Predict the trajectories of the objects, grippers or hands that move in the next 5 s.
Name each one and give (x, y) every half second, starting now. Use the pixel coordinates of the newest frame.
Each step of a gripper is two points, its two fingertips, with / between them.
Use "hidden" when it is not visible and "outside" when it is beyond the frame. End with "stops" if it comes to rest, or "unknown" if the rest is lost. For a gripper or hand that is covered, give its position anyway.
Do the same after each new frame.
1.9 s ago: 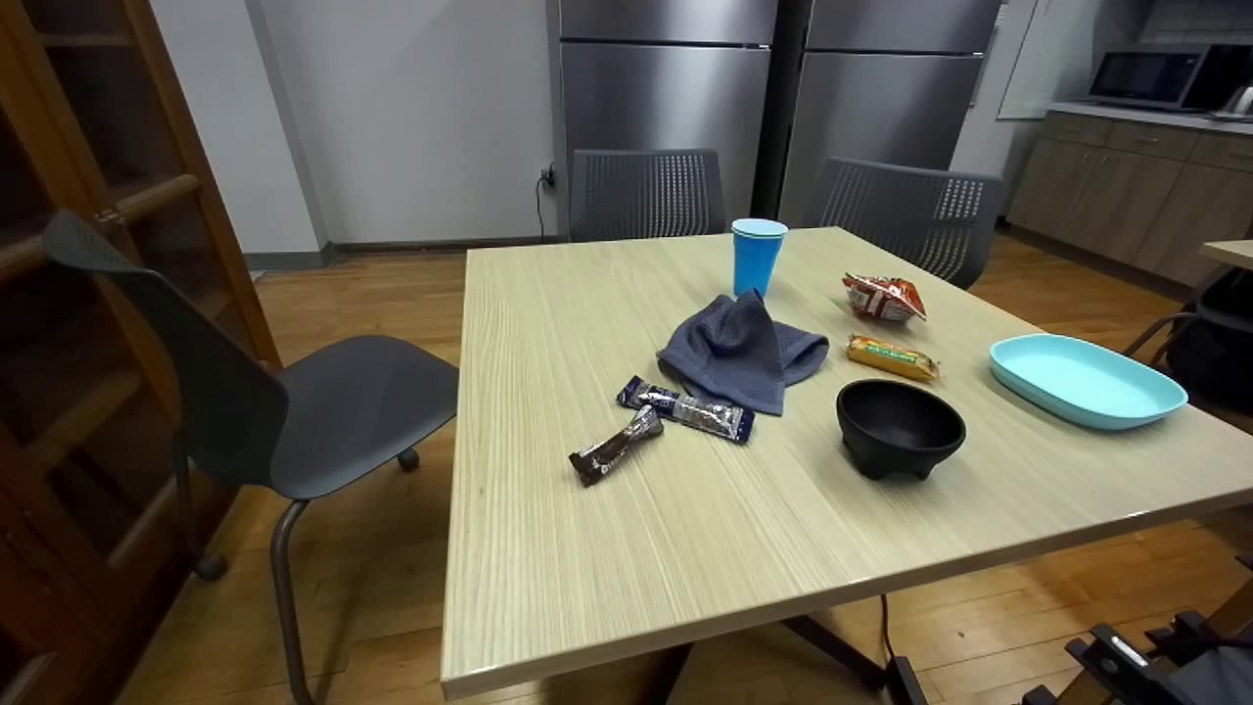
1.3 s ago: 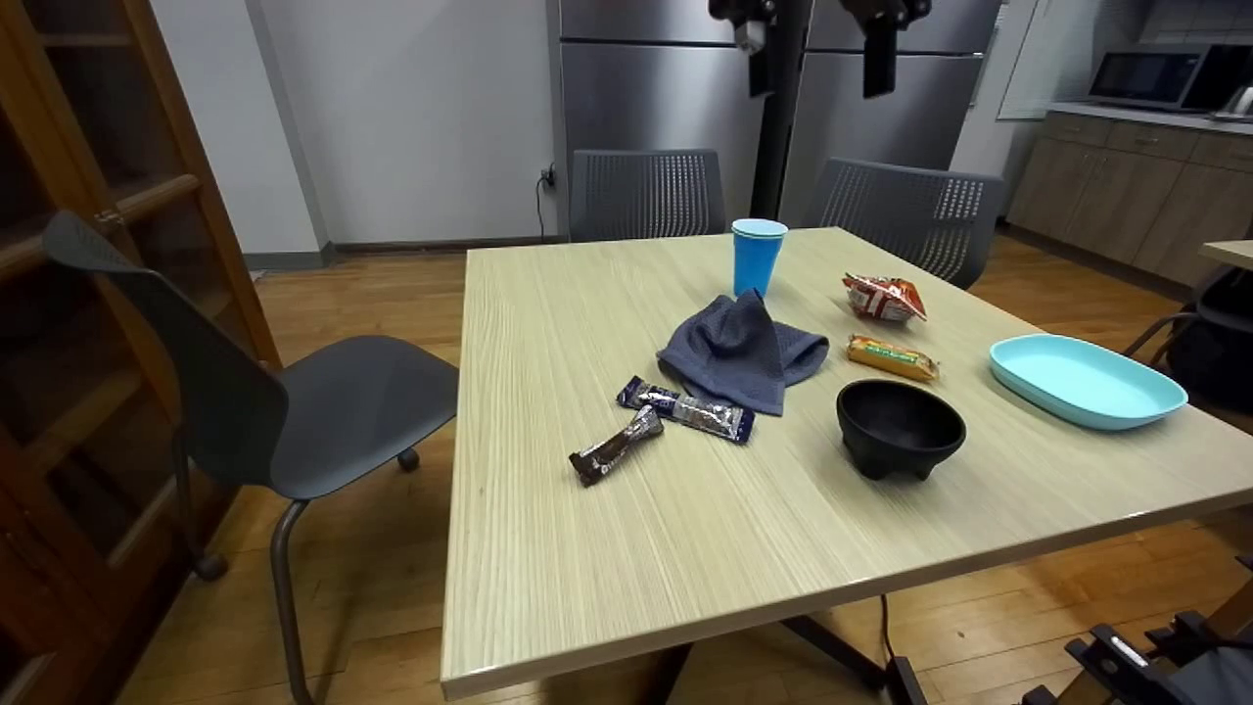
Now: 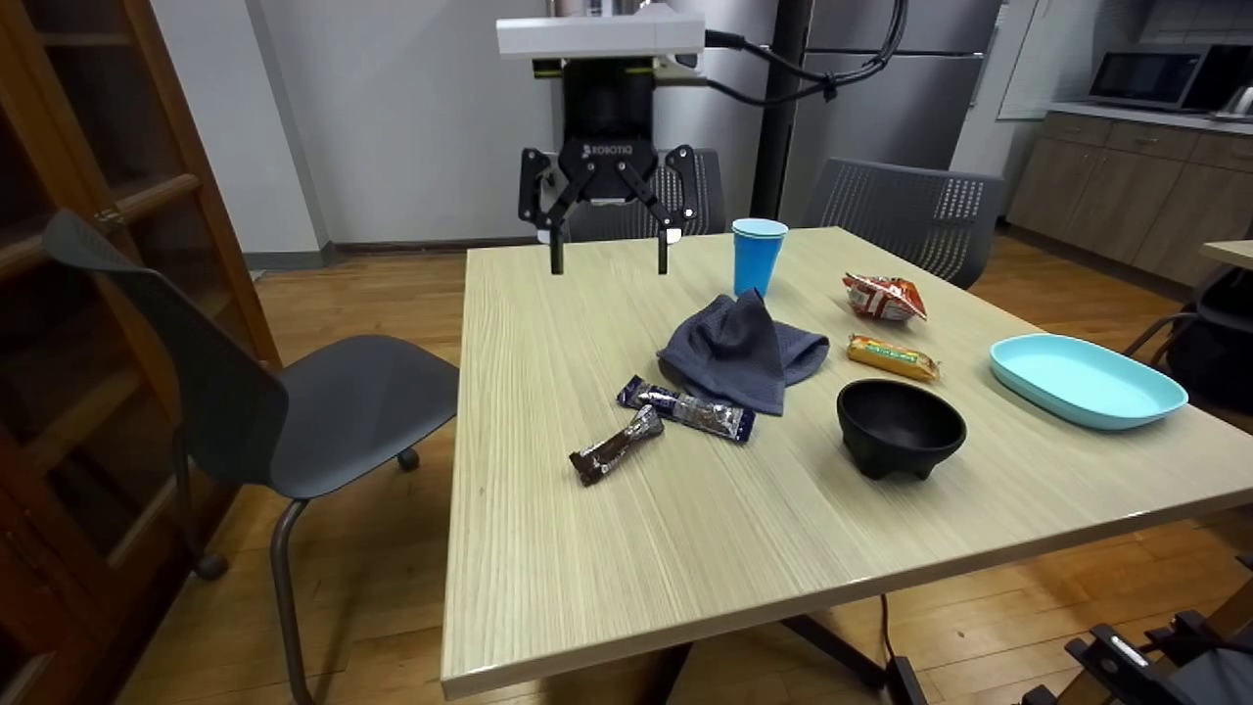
brown wrapped candy bar: (617, 445) (617, 445) (617, 445) (617, 445) (617, 445) (617, 445) (617, 445) (606, 439) (597, 431) (586, 398) (595, 342)
gripper: (660, 270)/(564, 271) (663, 323)/(576, 324) (650, 327)/(566, 323) (630, 378)/(555, 363) (639, 404)/(568, 386) (649, 430)/(580, 413) (652, 441)/(583, 424) (630, 440)/(595, 431) (616, 435)/(607, 432) (605, 407)/(595, 405) (612, 349)/(603, 346)

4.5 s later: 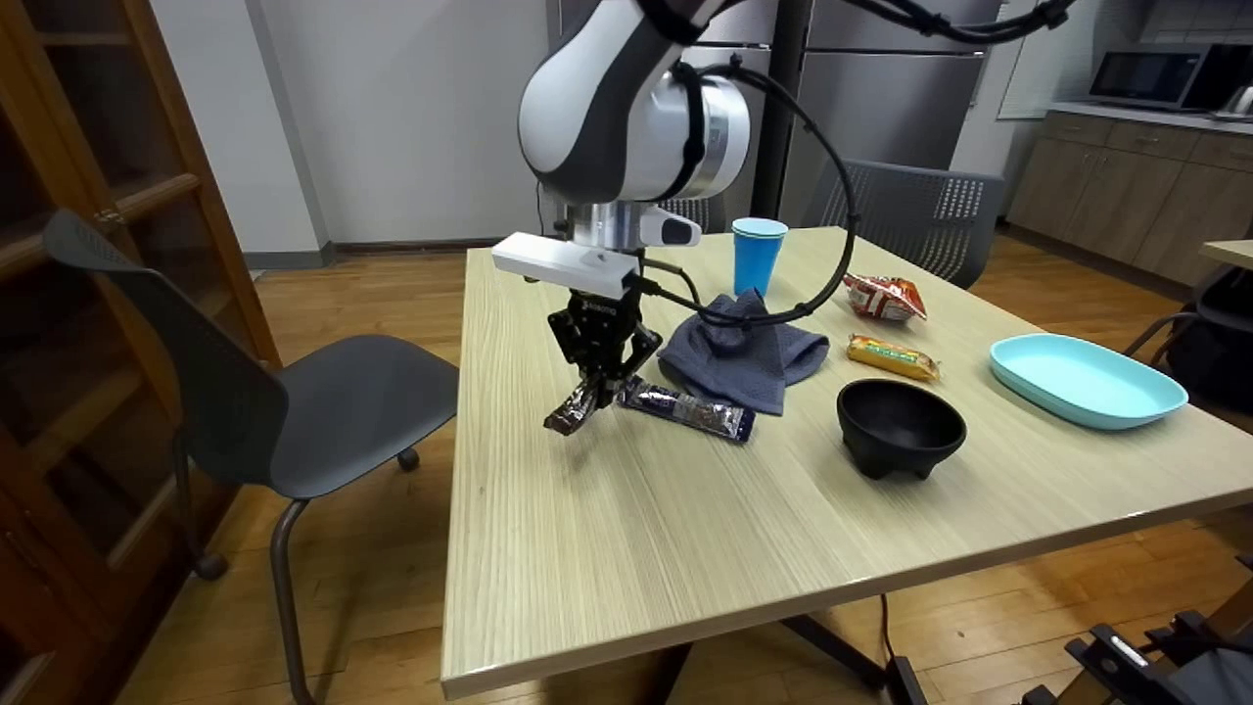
brown wrapped candy bar: (585, 396) (597, 339) (639, 303) (689, 287) (749, 285) (808, 285) (858, 283) (907, 286) (963, 296) (1011, 304) (1044, 311)
gripper: (604, 404)/(595, 401) (614, 346)/(605, 342) (653, 314)/(645, 310) (699, 301)/(692, 296) (762, 303)/(755, 298) (820, 300)/(813, 296) (868, 299)/(862, 294) (916, 300)/(909, 295) (975, 312)/(969, 308) (1028, 321)/(1022, 317) (1083, 330)/(1077, 326)

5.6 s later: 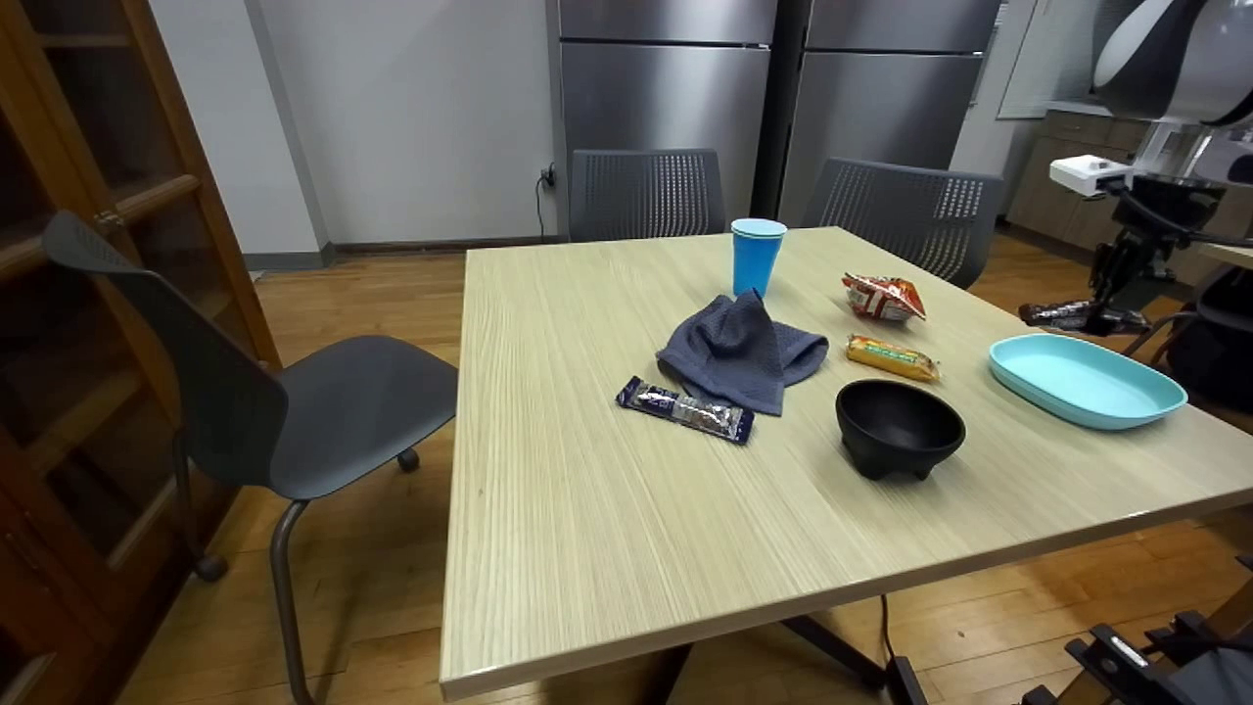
brown wrapped candy bar: (1083, 319) (1077, 340) (1053, 352) (1053, 362) (1053, 372) stops
gripper: (1096, 334)/(1092, 330) (1090, 356)/(1086, 352) (1064, 368)/(1062, 364) (1059, 372)/(1058, 367) (1061, 369)/(1059, 354) (1039, 334)/(1033, 304) (993, 313)/(987, 280) (995, 314)/(988, 281) (971, 318)/(973, 286) (928, 338)/(936, 307) (911, 353)/(919, 322)

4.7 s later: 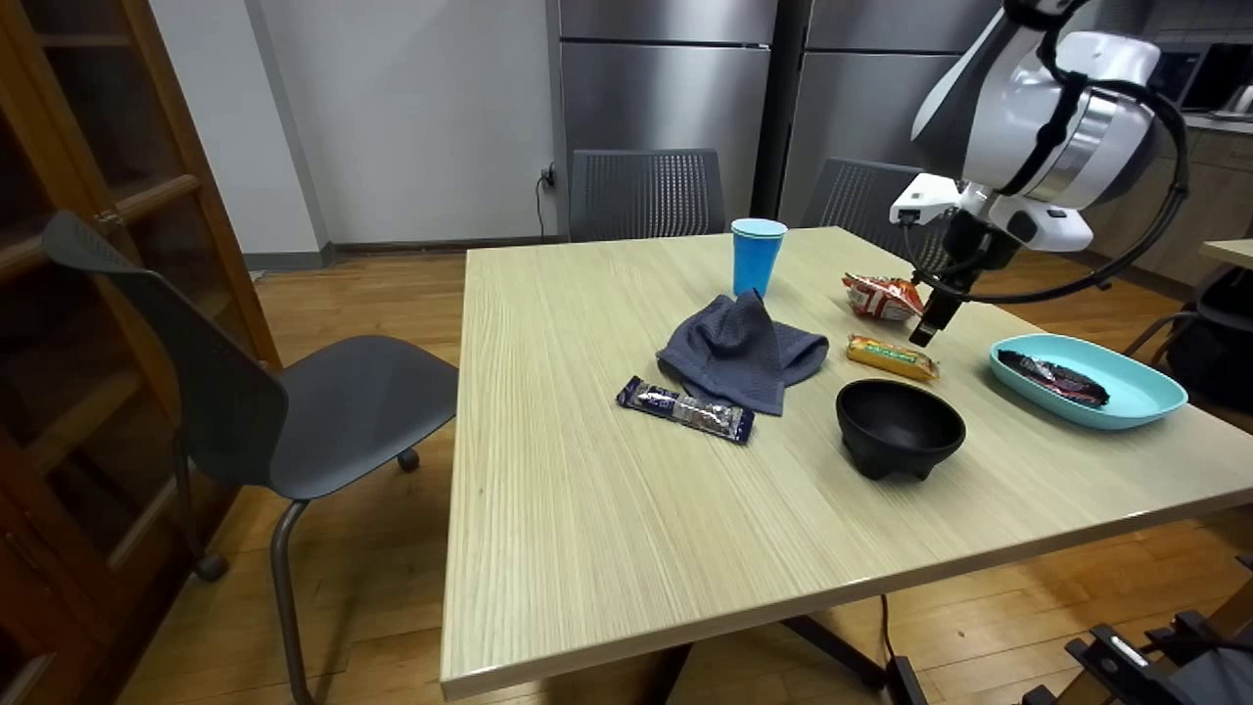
yellow wrapped granola bar: (893, 356) (893, 356) (893, 356) (893, 356) (893, 356) (893, 355) (895, 350) (919, 335) (964, 317) (1016, 316) (1059, 328)
gripper: (921, 343)/(929, 312) (907, 356)/(915, 325) (894, 357)/(903, 326) (892, 359)/(901, 328) (892, 361)/(901, 330) (892, 363)/(901, 333) (891, 359)/(895, 345) (913, 346)/(916, 333) (957, 322)/(960, 310) (1015, 323)/(1022, 313) (1055, 334)/(1066, 326)

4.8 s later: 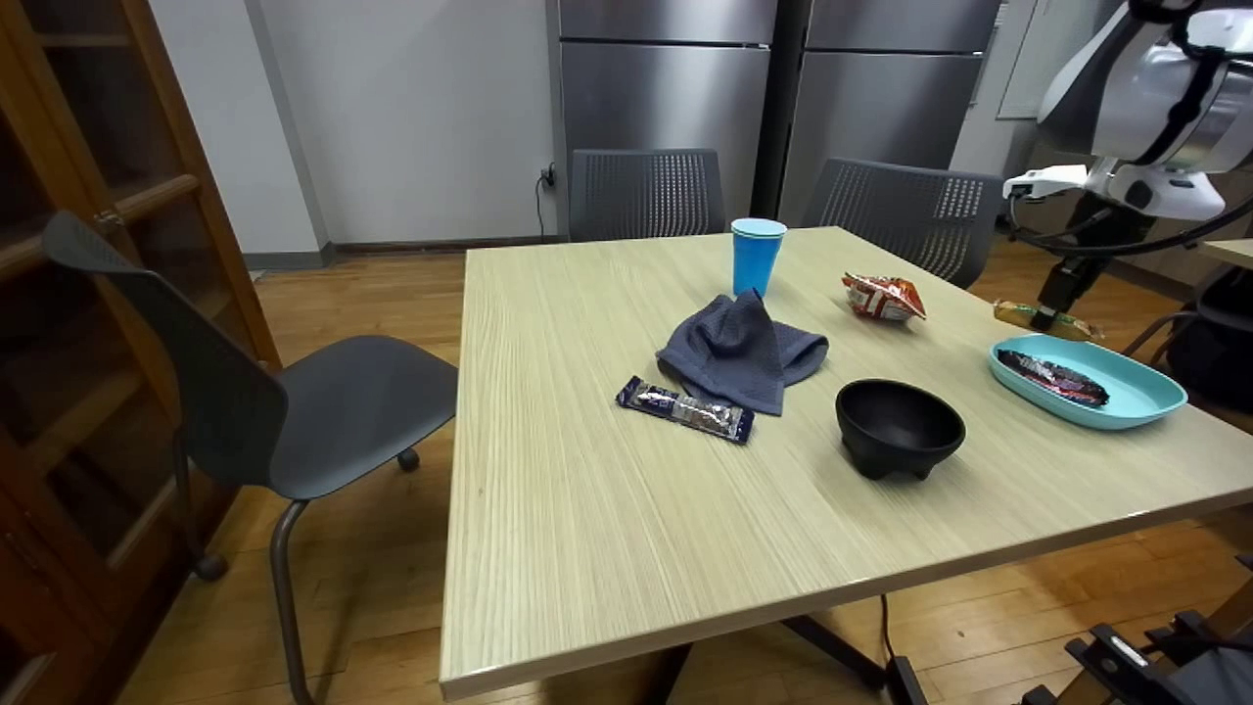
yellow wrapped granola bar: (1046, 321) (1079, 339) (1094, 353) (1089, 368) stops
gripper: (1042, 329)/(1051, 320) (1076, 343)/(1090, 336) (1087, 358)/(1105, 350) (1070, 337)/(1104, 321) (1011, 306)/(1037, 285) (940, 286)/(957, 260) (865, 289)/(877, 257) (805, 311)/(818, 276) (801, 315)/(814, 280) (784, 317)/(797, 283) (739, 331)/(756, 298)

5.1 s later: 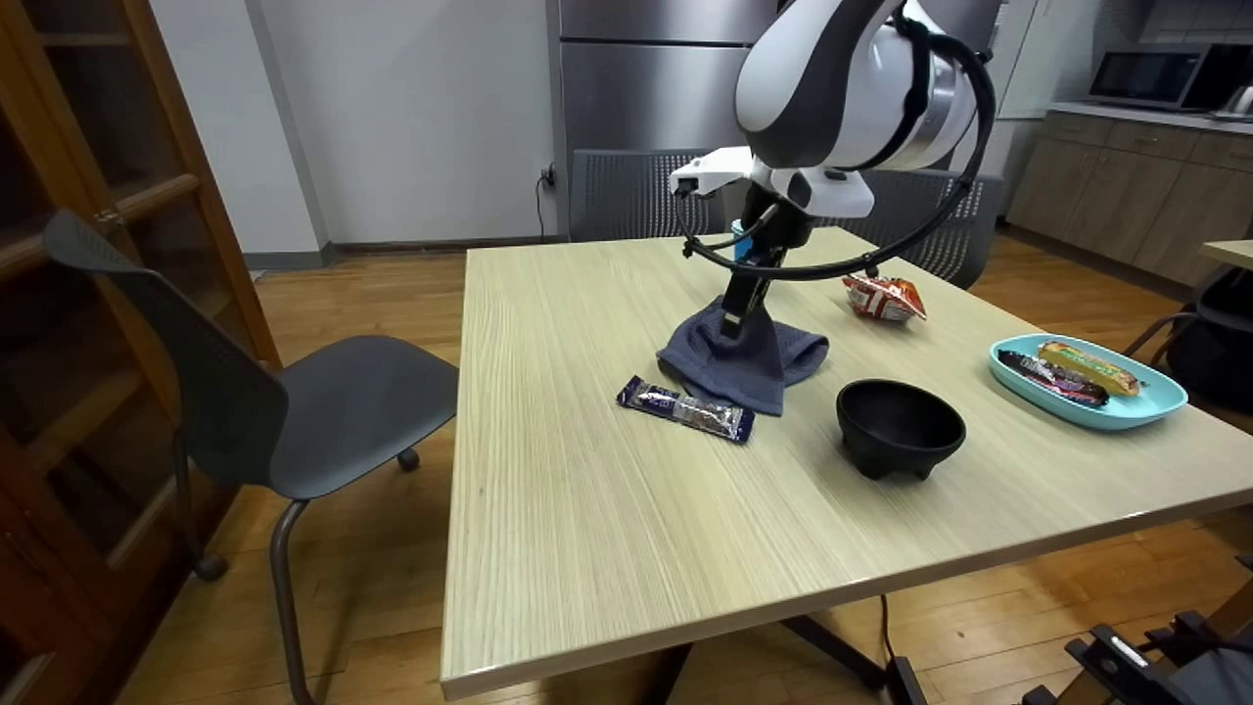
blue and silver snack bar: (685, 409) (685, 409) (685, 409) (685, 409) (685, 408) (685, 405) (685, 403) (688, 384) (711, 346) (765, 323) (824, 310)
gripper: (732, 335)/(750, 302) (691, 363)/(714, 330) (674, 401)/(695, 364) (667, 421)/(687, 384) (660, 426)/(679, 389) (661, 418)/(671, 399) (664, 412)/(670, 401) (667, 393)/(671, 380) (686, 355)/(692, 343) (740, 324)/(748, 314) (796, 311)/(805, 304)

